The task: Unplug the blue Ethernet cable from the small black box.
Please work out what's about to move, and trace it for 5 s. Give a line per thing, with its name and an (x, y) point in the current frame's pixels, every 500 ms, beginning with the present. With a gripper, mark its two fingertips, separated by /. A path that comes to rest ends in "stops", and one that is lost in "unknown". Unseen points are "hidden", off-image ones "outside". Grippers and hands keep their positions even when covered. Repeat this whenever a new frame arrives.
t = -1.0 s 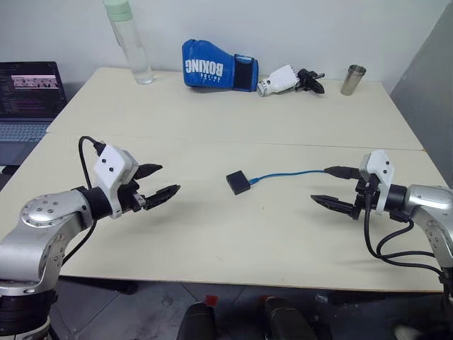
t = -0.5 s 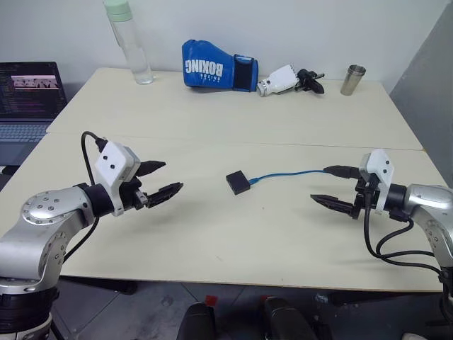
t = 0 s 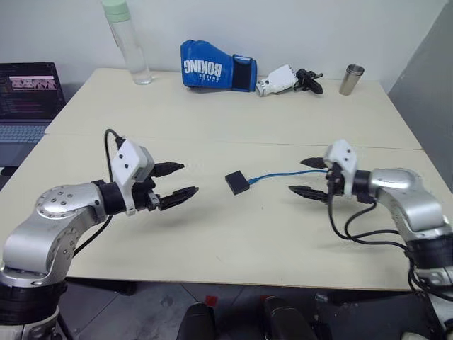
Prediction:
small black box: (237, 182) (235, 182) (234, 182) (228, 175) (218, 163) (207, 154) (206, 156) (210, 159) (213, 166) (226, 168) (226, 169)
blue Ethernet cable: (342, 178) (339, 177) (337, 176) (330, 176) (319, 177) (307, 176) (307, 177) (309, 179) (311, 185) (321, 183) (322, 184)
left gripper: (185, 166)/(198, 188) (202, 178)/(213, 203) (205, 182)/(215, 208) (202, 177)/(213, 199) (198, 167)/(209, 182) (199, 157)/(210, 166) (206, 156)/(214, 163) (208, 157)/(215, 162) (216, 165)/(220, 170) (224, 169)/(228, 174) (225, 170)/(228, 174)
right gripper: (300, 162)/(288, 187) (266, 166)/(261, 190) (253, 174)/(251, 191) (246, 171)/(246, 182) (239, 160)/(239, 169) (229, 152)/(231, 159) (228, 152)/(230, 161) (227, 152)/(229, 166) (242, 159)/(241, 179) (236, 168)/(234, 186) (238, 171)/(236, 183)

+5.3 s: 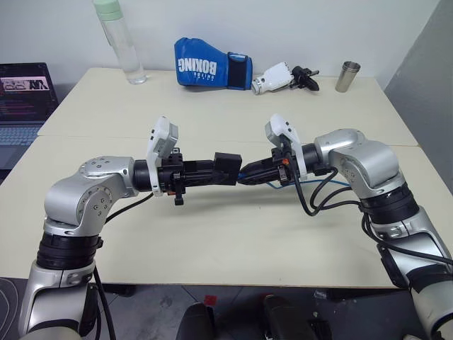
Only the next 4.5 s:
small black box: (226, 169) (218, 168) (207, 166) (200, 165) (183, 157) (173, 162) (175, 170) (178, 178) (175, 176) (168, 168)
blue Ethernet cable: (323, 184) (321, 184) (320, 183) (320, 177) (319, 173) stops
left gripper: (225, 171)/(229, 175) (217, 170)/(220, 174) (207, 167)/(210, 172) (200, 166)/(204, 171) (182, 158)/(187, 162) (170, 163)/(177, 166) (170, 168)/(182, 174) (169, 173)/(186, 181) (167, 173)/(186, 180) (163, 169)/(183, 175)
right gripper: (239, 172)/(237, 181) (248, 168)/(246, 174) (258, 159)/(258, 164) (266, 137)/(264, 143) (251, 149)/(246, 166) (237, 165)/(230, 190) (238, 162)/(230, 187) (240, 160)/(229, 183) stops

